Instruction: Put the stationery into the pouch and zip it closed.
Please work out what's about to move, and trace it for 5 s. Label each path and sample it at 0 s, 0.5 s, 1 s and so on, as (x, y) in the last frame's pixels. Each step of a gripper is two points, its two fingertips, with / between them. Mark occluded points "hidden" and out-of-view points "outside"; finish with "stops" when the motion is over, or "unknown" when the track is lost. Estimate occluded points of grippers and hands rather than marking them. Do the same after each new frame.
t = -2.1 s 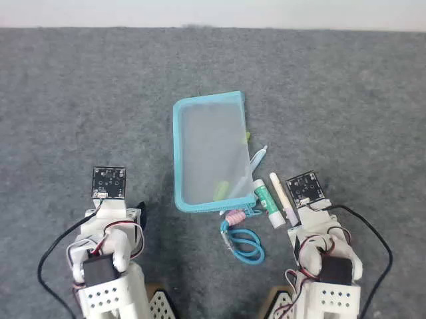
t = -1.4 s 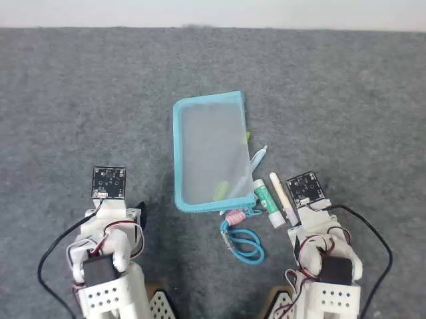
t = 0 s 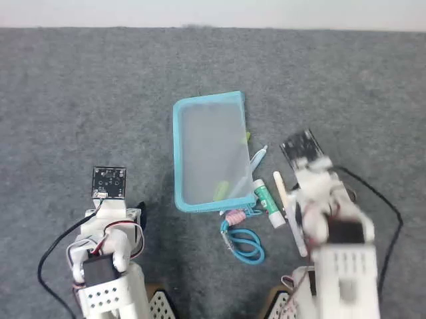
blue mesh zipper pouch: (212, 153) (212, 153) (212, 153) (212, 153) (212, 153) (212, 153) (208, 153) (183, 152) stops
cream and lilac pen: (290, 214) (291, 214) (297, 213) hidden hidden hidden (367, 191) stops
light blue pen: (244, 180) (244, 180) (244, 180) (244, 180) (244, 180) (244, 180) (244, 180) (244, 180) (244, 180) (244, 180) (270, 174)
green and white glue stick: (268, 203) (268, 203) (268, 204) (268, 204) (268, 204) (268, 204) (268, 204) hidden hidden (268, 204) (287, 205)
pink eraser: (241, 208) (241, 208) (241, 208) (241, 208) (241, 208) (241, 208) (241, 208) (241, 208) (241, 208) (241, 208) (270, 205)
right gripper: (292, 189)/(301, 185) (274, 189)/(288, 183) (296, 186)/(302, 184) (352, 165)/(359, 164) (317, 160)/(324, 158) (281, 155)/(290, 152) (246, 151)/(256, 148) (220, 160)/(230, 156) (228, 162)/(239, 159) (246, 162)/(261, 163) (271, 153)/(278, 153)

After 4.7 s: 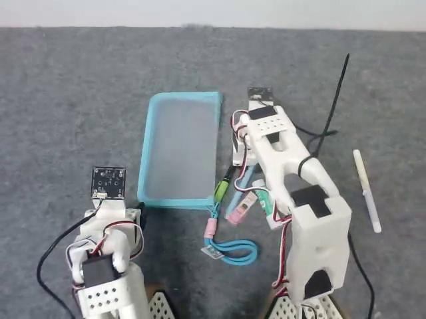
light blue pen: (245, 180) (292, 169) hidden hidden hidden (387, 190) stops
green and black marker: (233, 167) (233, 167) (233, 167) (233, 167) (233, 167) (233, 167) (233, 167) (233, 167) (241, 170) (293, 177) (345, 185)
green and white glue stick: (268, 204) (304, 206) stops
pink eraser: (242, 208) (294, 202) (291, 201) stops
right gripper: (250, 162)/(258, 163) (289, 145)/(296, 145) (361, 154)/(367, 153) (379, 166)/(386, 165) (377, 167)/(389, 165) (308, 142)/(321, 140) (226, 148)/(241, 146) (230, 159)/(244, 158) (237, 159)/(244, 159) (286, 168)/(293, 166) (335, 177)/(341, 174)

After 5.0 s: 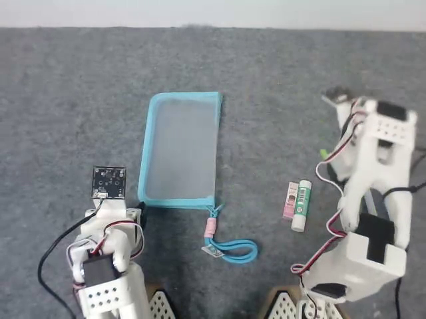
green and black marker: (345, 185) (353, 194) (359, 195) (361, 195) (359, 196) (357, 197) (360, 197) (362, 197) stops
green and white glue stick: (302, 206) (302, 206) (302, 206) (302, 206) (302, 206) (303, 206) (315, 200) (328, 193) (339, 188) (343, 187) (347, 186)
right gripper: (335, 177)/(341, 174) (345, 183)/(351, 181) (353, 185)/(359, 183) (354, 182)/(363, 181) (326, 186)/(338, 185) (297, 190)/(313, 190) (309, 184)/(324, 184) (322, 178)/(336, 178) (332, 173)/(346, 173) (335, 174)/(351, 173) (302, 182)/(319, 181)

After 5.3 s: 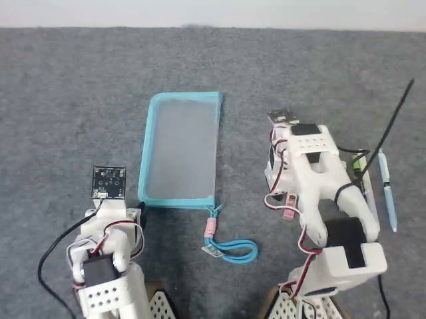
blue mesh zipper pouch: (180, 150) (180, 150) (180, 150) (180, 150) (180, 150) (180, 150) (180, 148) (178, 140) (180, 140) (180, 140) (184, 136)
pink eraser: (291, 201) (302, 196) (315, 191) (324, 187) hidden (323, 187) stops
right gripper: (282, 187)/(300, 186) (297, 186)/(308, 186) (310, 181)/(321, 181) (317, 177)/(331, 177) (296, 158)/(310, 157) (221, 193)/(233, 187) (209, 205)/(218, 201) (229, 188)/(238, 185) (243, 179)/(257, 177) (224, 186)/(236, 185) (236, 175)/(243, 174)

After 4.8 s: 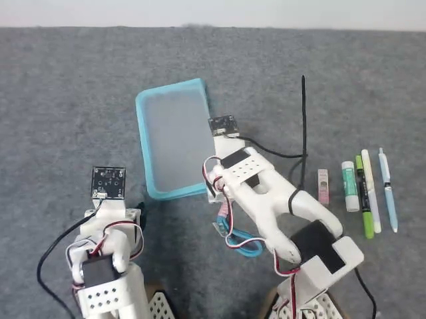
blue mesh zipper pouch: (180, 140) (191, 132) (198, 127) (198, 128) (198, 128) (197, 131) (194, 136) (197, 138) (204, 138) (212, 131) (214, 130)
left gripper: (133, 205)/(142, 202) (133, 205)/(142, 202) (133, 205)/(142, 202) (133, 205)/(142, 202) (133, 205)/(142, 202) (133, 205)/(142, 202) (131, 192)/(139, 190) (143, 179)/(153, 180) (166, 172)/(180, 175) (161, 142)/(177, 143) (158, 144)/(178, 147)
right gripper: (225, 186)/(233, 185) (252, 159)/(259, 158) (269, 146)/(277, 146) (264, 160)/(277, 160) (267, 166)/(278, 165) (273, 161)/(282, 159) (267, 160)/(276, 156) (265, 160)/(274, 156) (271, 159)/(279, 154) (258, 168)/(266, 163) (254, 170)/(262, 165)

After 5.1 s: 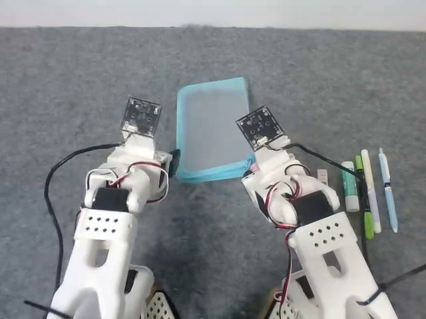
blue mesh zipper pouch: (214, 130) (193, 112) (185, 131) (187, 130) (197, 140) (191, 134) (189, 134) (188, 133) (187, 132) (184, 128) (180, 120)
left gripper: (158, 146)/(179, 150) (193, 163)/(210, 169) (154, 149)/(175, 150) (170, 161)/(210, 175) (171, 163)/(213, 175) (181, 163)/(224, 181) (176, 160)/(221, 174) (177, 161)/(221, 175) (180, 163)/(222, 178) (178, 158)/(218, 172) (172, 154)/(211, 164)
right gripper: (254, 170)/(262, 165) (232, 152)/(240, 146) (232, 183)/(239, 177) (250, 168)/(258, 163) (254, 168)/(262, 163) (235, 158)/(243, 152) (231, 162)/(239, 156) (230, 164)/(238, 158) (230, 166)/(238, 160) (230, 169)/(238, 163) (232, 171)/(240, 165)

